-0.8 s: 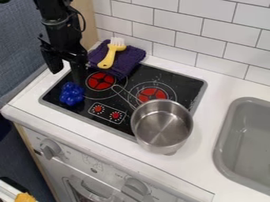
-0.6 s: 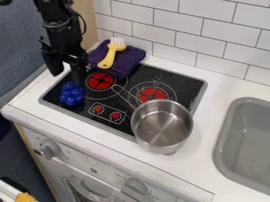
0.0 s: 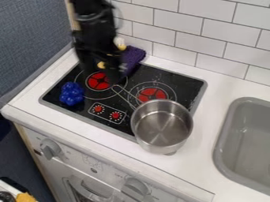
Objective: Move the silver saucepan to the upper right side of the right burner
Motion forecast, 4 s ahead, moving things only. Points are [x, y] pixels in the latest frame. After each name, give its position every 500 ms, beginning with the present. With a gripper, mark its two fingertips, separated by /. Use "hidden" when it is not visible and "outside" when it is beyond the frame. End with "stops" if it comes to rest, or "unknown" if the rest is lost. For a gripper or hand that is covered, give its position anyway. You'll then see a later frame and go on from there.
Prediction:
silver saucepan: [160, 125] [160, 125] [160, 125] [160, 125] [154, 129] [159, 112] [178, 78] [178, 79] [177, 83]
black robot gripper: [89, 74]/[115, 84] [139, 108]/[164, 128] [153, 133]/[173, 156] [162, 147]/[174, 163] [161, 154]/[165, 162] [167, 134]/[170, 140] [187, 97]/[189, 102] [185, 97]/[188, 105] [181, 89]/[190, 102]

